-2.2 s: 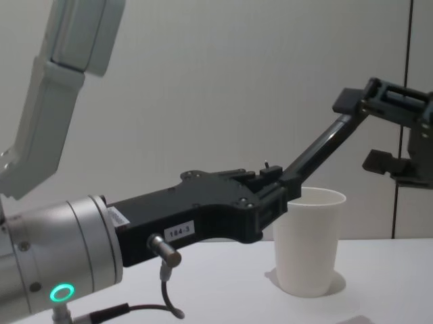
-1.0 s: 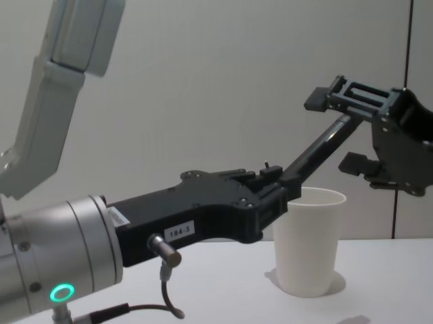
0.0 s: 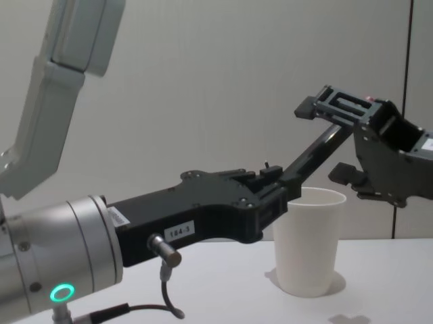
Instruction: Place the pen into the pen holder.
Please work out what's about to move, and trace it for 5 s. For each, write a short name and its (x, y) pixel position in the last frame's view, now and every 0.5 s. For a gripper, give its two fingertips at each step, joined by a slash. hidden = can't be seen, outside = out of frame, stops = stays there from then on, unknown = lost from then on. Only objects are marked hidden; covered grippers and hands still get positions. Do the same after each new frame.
black marker with red ends: (313, 155) (313, 155) (313, 155) (313, 155) (312, 155) (312, 155) (311, 153) (311, 153) (314, 148) (335, 126) (356, 95)
left gripper: (277, 173)/(295, 184) (277, 173)/(295, 184) (277, 173)/(295, 184) (277, 173)/(295, 184) (277, 173)/(295, 184) (277, 173)/(295, 184) (277, 173)/(298, 185) (266, 170)/(317, 192) (257, 169)/(325, 196) stops
right gripper: (299, 110)/(332, 174) (300, 109)/(334, 173) (302, 102)/(334, 168) (302, 99)/(334, 165) (309, 111)/(331, 154) (315, 123)/(327, 143) (316, 125)/(326, 140) (316, 125)/(326, 140) (318, 120)/(329, 136) (338, 95)/(349, 107) (353, 65)/(365, 70)

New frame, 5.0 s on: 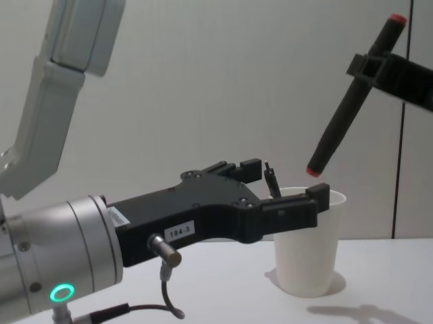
black marker with red ends: (356, 95) (355, 103) (353, 111) (349, 124) (329, 182) (312, 228) stops
left gripper: (257, 169)/(325, 196) (257, 169)/(325, 196) (257, 169)/(325, 196) (257, 169)/(325, 196) (257, 169)/(325, 196) (257, 169)/(325, 196) (257, 169)/(325, 196) (256, 169)/(324, 196) (232, 165)/(298, 189) (199, 158)/(262, 179) (167, 148)/(230, 169)
right gripper: (353, 65)/(365, 70) (349, 78)/(362, 80) (345, 90)/(359, 89) (338, 107)/(353, 104) (322, 125)/(355, 121) (309, 139)/(359, 134) (307, 138)/(372, 132) (322, 138)/(391, 132) (355, 163)/(421, 156) (370, 175)/(431, 167) (373, 178)/(432, 170)

